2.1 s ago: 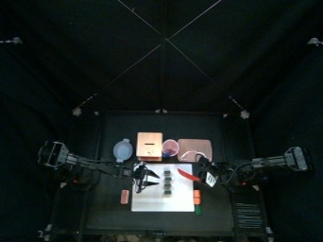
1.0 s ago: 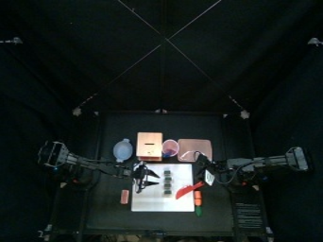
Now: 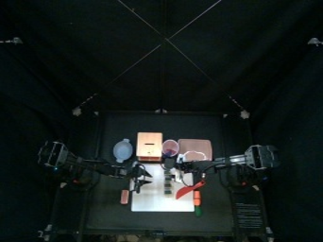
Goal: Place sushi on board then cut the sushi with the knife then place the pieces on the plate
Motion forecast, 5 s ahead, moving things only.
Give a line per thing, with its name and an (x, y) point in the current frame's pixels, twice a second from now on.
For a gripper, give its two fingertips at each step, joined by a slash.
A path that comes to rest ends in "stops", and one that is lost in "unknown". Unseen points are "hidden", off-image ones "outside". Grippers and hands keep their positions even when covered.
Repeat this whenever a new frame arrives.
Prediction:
sushi roll piece: (167, 174) (167, 174) (167, 174) (167, 174) (171, 171) hidden hidden (186, 155) stops
right gripper: (168, 177)/(168, 168) (166, 177)/(166, 169) (166, 177)/(166, 170) (166, 176)/(166, 171) (170, 174)/(170, 169) (180, 165)/(180, 160) (184, 160)/(185, 154) (184, 159)/(186, 152) (178, 168)/(179, 160) (172, 180)/(172, 172) (167, 184)/(167, 175)

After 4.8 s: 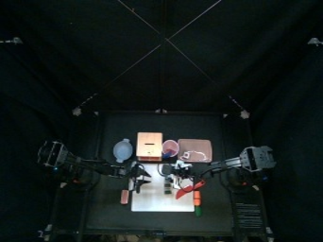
sushi roll piece: (168, 180) (168, 180) (168, 180) hidden hidden hidden (194, 156) hidden hidden (194, 156) (194, 156)
right gripper: (168, 183)/(168, 175) (166, 184)/(166, 176) (167, 183)/(166, 178) (176, 176)/(176, 170) (186, 165)/(187, 160) (192, 157)/(194, 152) (190, 162)/(192, 155) (185, 170)/(186, 162) (177, 178)/(177, 170) (170, 187)/(169, 179) (167, 189)/(166, 183)

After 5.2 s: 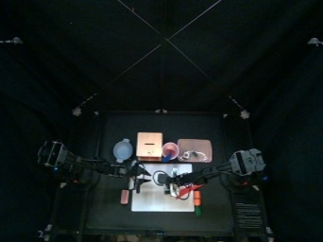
sushi roll piece: (168, 186) hidden hidden hidden hidden (201, 156) (201, 156) (201, 156) (201, 156) hidden hidden
red plastic cup: (171, 151) (167, 159) (171, 159) stops
blue plastic utensil: (168, 157) (168, 174) (171, 178) stops
left gripper: (151, 175)/(151, 180) (151, 175)/(151, 180) (151, 175)/(151, 180) (151, 175)/(151, 180) (151, 175)/(151, 180) (151, 175)/(151, 180) (151, 175)/(151, 180) (148, 174)/(148, 179) (133, 169)/(133, 174) (121, 166)/(121, 171) (118, 163)/(118, 170)
right gripper: (167, 189)/(166, 184) (180, 175)/(179, 170) (194, 160)/(196, 155) (190, 167)/(191, 161) (186, 174)/(186, 166) (181, 181)/(181, 172) (171, 192)/(169, 183) (168, 196)/(166, 187) (177, 187)/(175, 180) (194, 177)/(193, 169) (204, 172)/(205, 162)

